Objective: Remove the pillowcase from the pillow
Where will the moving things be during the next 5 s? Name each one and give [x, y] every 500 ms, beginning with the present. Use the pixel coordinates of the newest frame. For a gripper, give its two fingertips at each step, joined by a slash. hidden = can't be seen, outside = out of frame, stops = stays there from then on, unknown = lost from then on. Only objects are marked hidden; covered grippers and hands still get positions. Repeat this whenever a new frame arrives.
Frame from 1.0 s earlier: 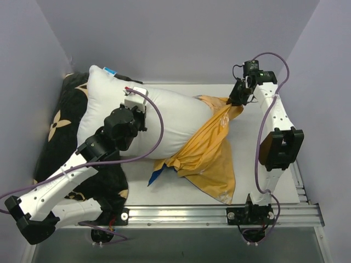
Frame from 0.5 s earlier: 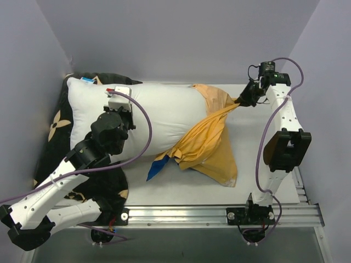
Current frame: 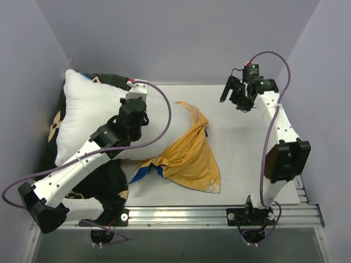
white pillow: [124, 121] [130, 117] [133, 117] [147, 113] [145, 114] [102, 117] [134, 119] [172, 132] [187, 141] stops
orange pillowcase: [188, 155] [192, 153] [196, 146] [218, 130] [224, 130] [225, 139] [236, 139] [248, 137] [254, 140] stops
robot's left gripper: [133, 104]/[133, 104] [137, 101]/[137, 101] [139, 98]/[139, 98] [130, 88]/[130, 88] [122, 89]/[122, 89] [81, 78]/[81, 78] [128, 84]/[128, 84] [164, 99]/[164, 99] [180, 109]/[181, 109] [168, 107]/[181, 111] [149, 97]/[169, 102]
robot's right gripper: [221, 100]/[237, 107] [197, 149]/[215, 150] [201, 146]/[202, 147] [235, 132]/[236, 133] [243, 131]/[244, 133] [264, 136]/[264, 137] [253, 129]/[254, 130] [262, 102]/[263, 103] [249, 112]/[251, 113] [238, 123]/[256, 131] [237, 116]/[258, 124]

